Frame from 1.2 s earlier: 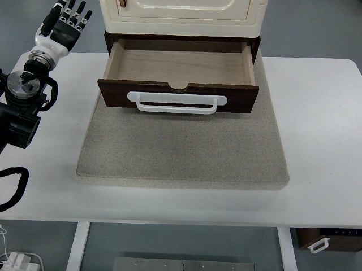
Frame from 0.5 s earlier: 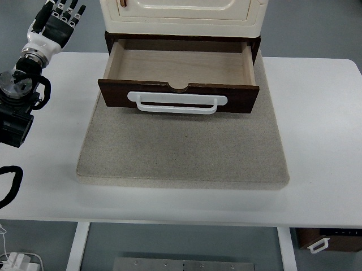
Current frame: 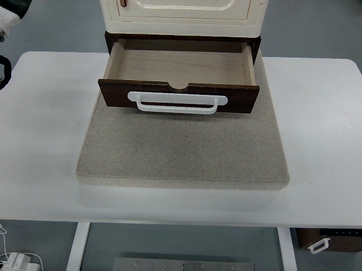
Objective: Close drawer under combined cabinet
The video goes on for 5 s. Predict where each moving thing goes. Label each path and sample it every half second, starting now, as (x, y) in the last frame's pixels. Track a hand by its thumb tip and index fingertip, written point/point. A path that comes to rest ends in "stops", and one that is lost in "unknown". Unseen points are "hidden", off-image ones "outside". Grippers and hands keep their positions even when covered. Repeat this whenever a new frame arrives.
dark wooden drawer with white handle: (179, 77) (179, 77) (179, 77) (179, 77) (179, 77) (179, 77) (179, 77) (179, 76) (180, 70) (180, 62) (181, 59)
black and white robot hand: outside outside outside outside (204, 113)/(263, 41) (193, 193)/(248, 156) (162, 192)/(208, 164) (162, 177)/(200, 149) (169, 157)/(202, 130) (172, 139)/(200, 111) (169, 133)/(194, 105)

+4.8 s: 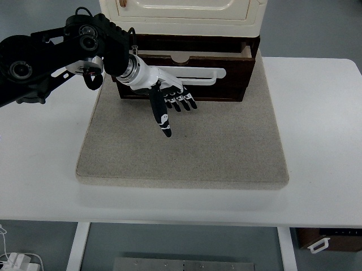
dark wooden drawer with white handle: (180, 60) (181, 57) (181, 55) (181, 53) stops
black and white robot hand: (169, 136)/(196, 108) (168, 129)/(191, 101) (169, 127)/(192, 99) (171, 127)/(194, 99) (173, 127)/(196, 98) (206, 88)/(238, 48) outside outside outside outside outside

